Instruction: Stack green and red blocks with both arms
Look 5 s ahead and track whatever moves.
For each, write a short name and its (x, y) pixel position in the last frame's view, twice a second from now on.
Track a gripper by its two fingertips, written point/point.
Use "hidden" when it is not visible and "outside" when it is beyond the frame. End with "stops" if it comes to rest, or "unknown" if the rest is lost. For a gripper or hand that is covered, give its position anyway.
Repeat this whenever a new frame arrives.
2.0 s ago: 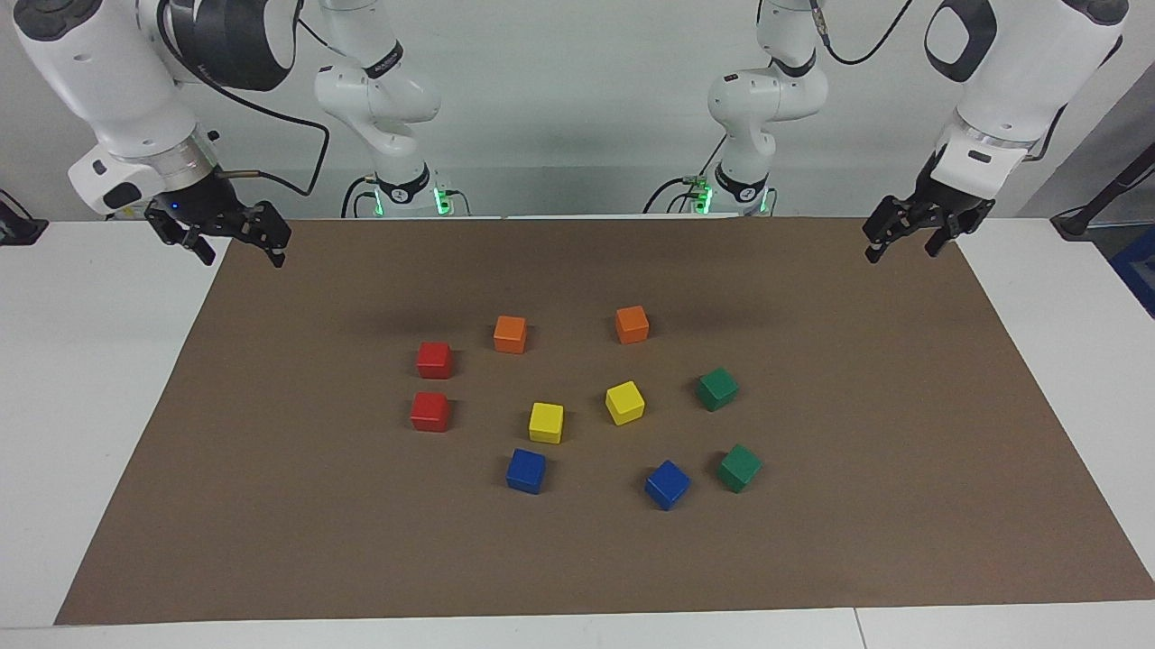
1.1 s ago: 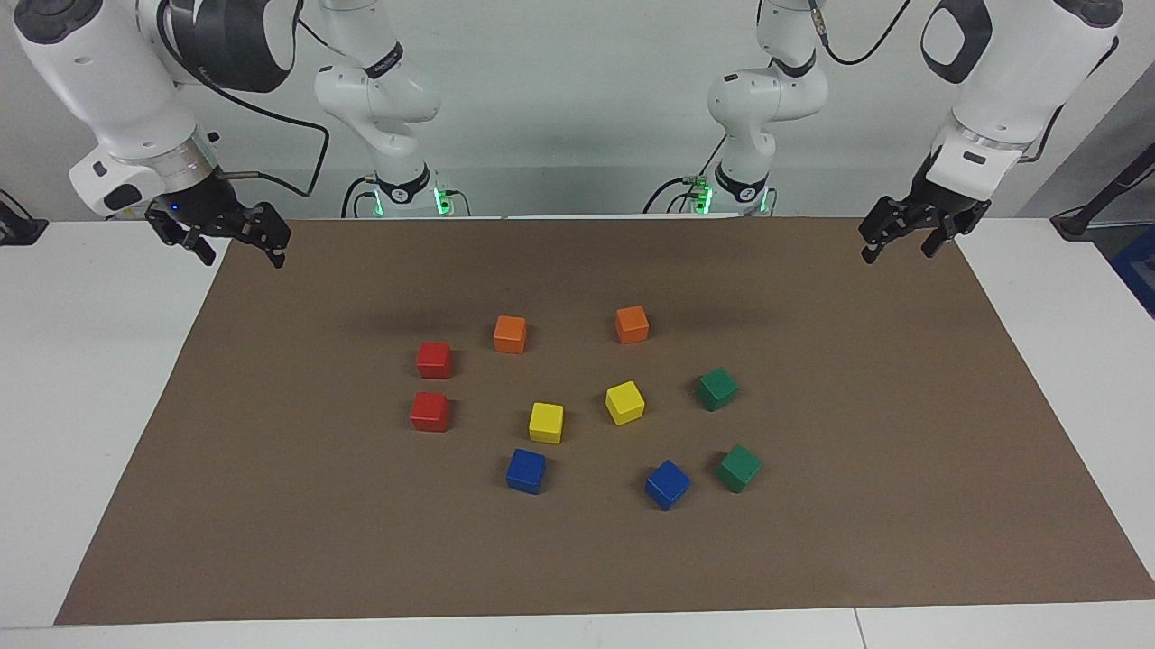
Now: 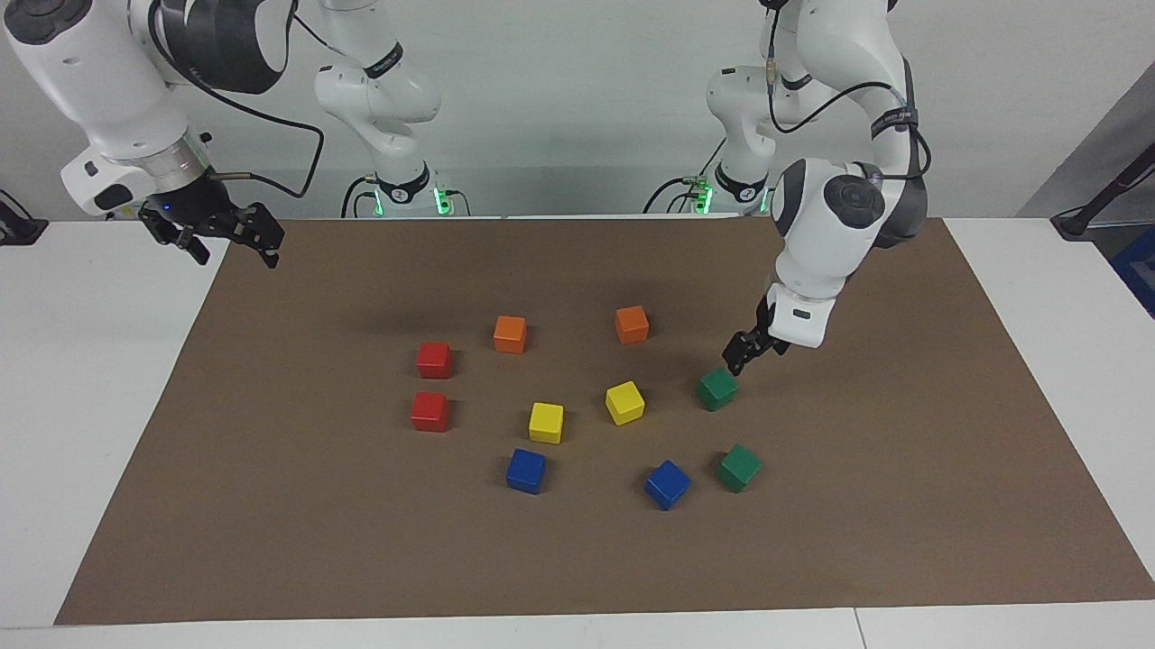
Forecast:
red cube: (433, 361) (433, 361) (433, 361) (433, 361) (433, 361) (433, 361) (433, 361) (433, 361) (417, 361) (359, 364) (298, 376)
green cube: (716, 388) (716, 388) (717, 388) (718, 389) (718, 389) (722, 391) (768, 392) (892, 382) (918, 382) (908, 388) (906, 389)
robot's left gripper: (738, 372)/(778, 352) (716, 402)/(752, 378) (716, 412)/(748, 385) (706, 412)/(738, 385) (704, 408)/(731, 386) (707, 405)/(725, 390) (739, 406)/(761, 393) (886, 386)/(912, 381) (898, 392)/(924, 389) (893, 396)/(919, 393) (883, 394)/(929, 390)
robot's right gripper: (207, 259)/(271, 263) (208, 266)/(272, 270) (279, 301)/(338, 309) (363, 340)/(415, 350) (396, 355)/(445, 363) (405, 355)/(454, 358) (404, 359)/(453, 361) (407, 366)/(455, 367) (418, 368)/(449, 369) (369, 367)/(400, 367) (276, 382)/(308, 381)

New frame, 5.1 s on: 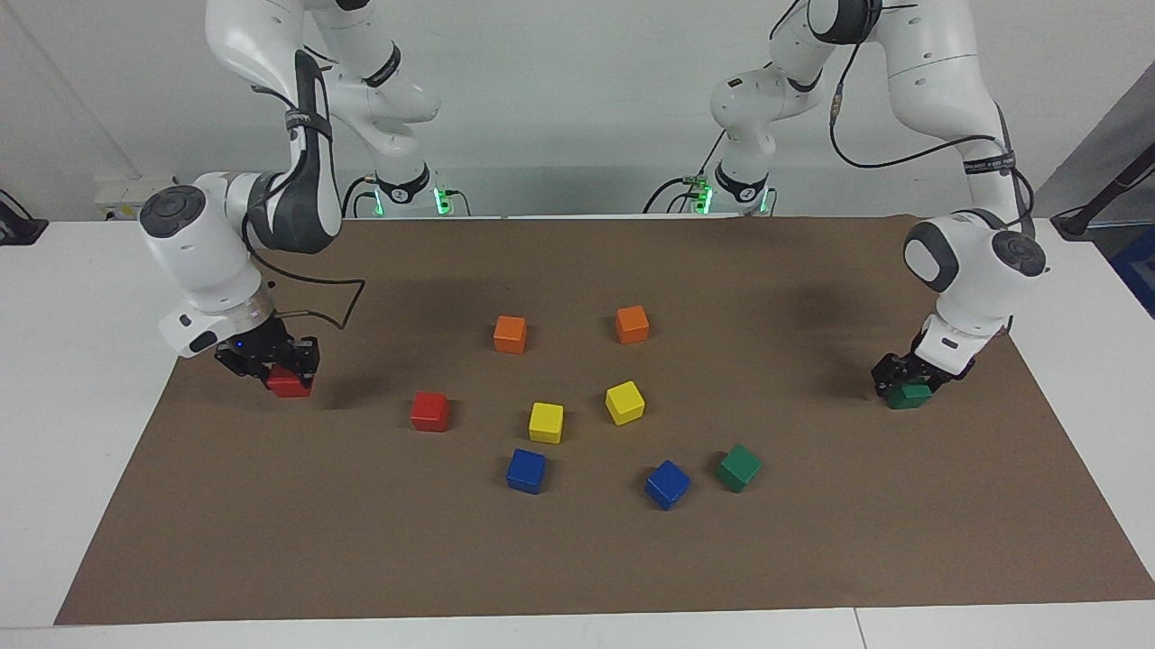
green cube: (738, 467) (738, 467) (738, 467) (738, 467) (738, 467) (738, 467) (748, 465) (766, 459) (848, 419) (937, 385) (928, 377)
robot's left gripper: (884, 393)/(931, 389) (869, 397)/(917, 383) (767, 442)/(797, 409) (766, 480)/(783, 439) (744, 496)/(762, 455) (727, 493)/(749, 453) (728, 486)/(744, 459) (736, 484)/(749, 461) (834, 425)/(860, 413) (919, 383)/(951, 382) (908, 380)/(936, 379)
robot's right gripper: (273, 386)/(306, 385) (268, 396)/(299, 396) (273, 402)/(302, 401) (275, 403)/(304, 403) (261, 402)/(313, 401) (277, 381)/(333, 381) (370, 380)/(423, 386) (396, 397)/(446, 405) (399, 406)/(448, 414) (404, 411)/(452, 419) (418, 409)/(446, 414)

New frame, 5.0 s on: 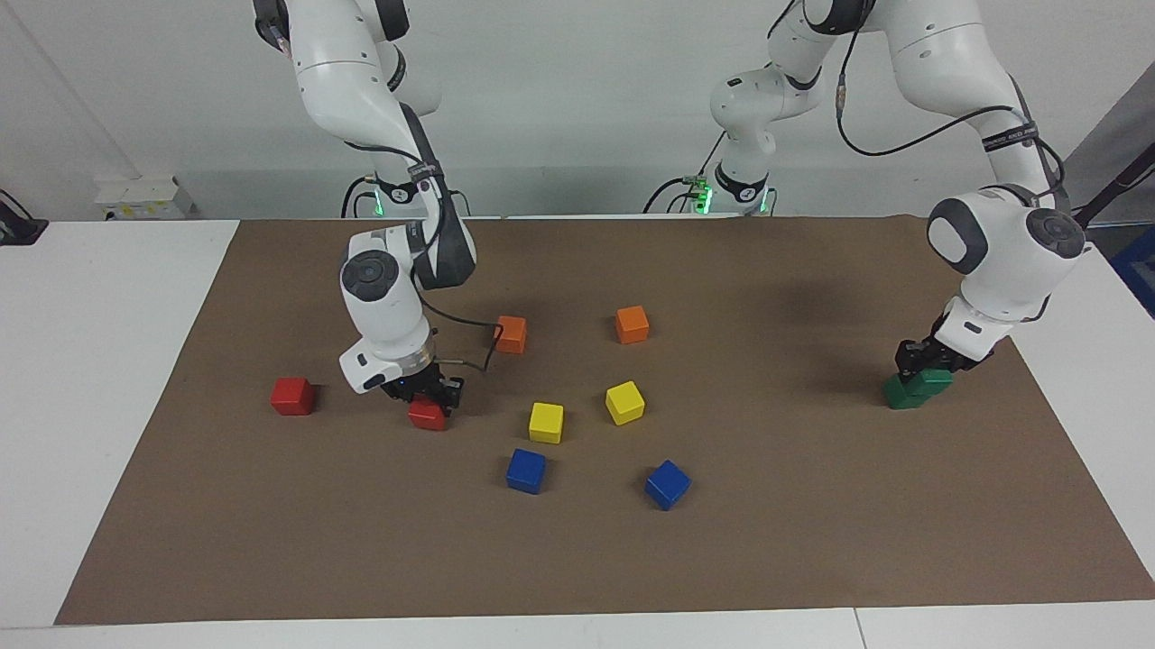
red cube: (428, 411) (325, 391) (266, 384) (278, 385) stops
robot's left gripper: (908, 380)/(936, 379) (899, 378)/(926, 377) (906, 382)/(933, 380) (906, 383)/(933, 381) (903, 383)/(930, 382) (902, 383)/(931, 382) (896, 380)/(944, 379) (920, 366)/(972, 365) (926, 329)/(980, 324) (908, 286)/(962, 278) (889, 265)/(944, 259)
robot's right gripper: (418, 409)/(446, 414) (314, 389)/(347, 389) (258, 384)/(290, 384) (272, 388)/(302, 387) (270, 381)/(300, 382) (273, 382)/(303, 382) (274, 381)/(303, 381) (274, 381)/(303, 381) (270, 380)/(300, 381) (271, 380)/(300, 380) (257, 377)/(309, 378)

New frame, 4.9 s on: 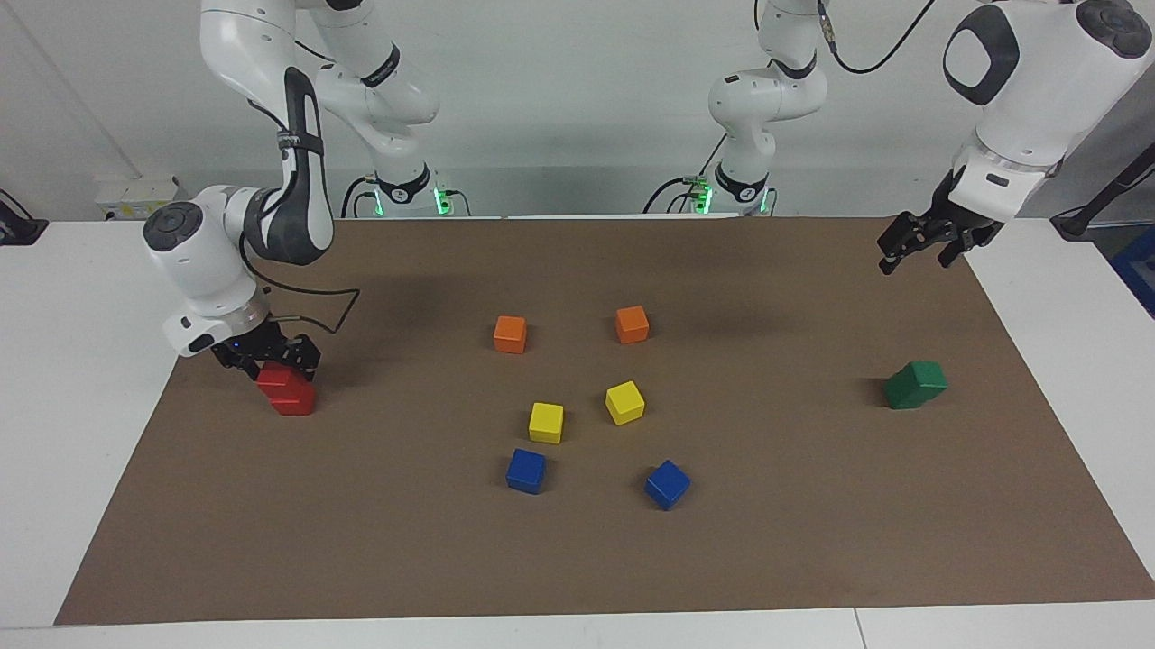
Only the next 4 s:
robot's right gripper: (260, 377)/(308, 378) (243, 375)/(297, 376) (211, 325)/(274, 325) (201, 255)/(267, 253) (200, 251)/(266, 250) (215, 255)/(282, 252) (203, 255)/(270, 253) stops

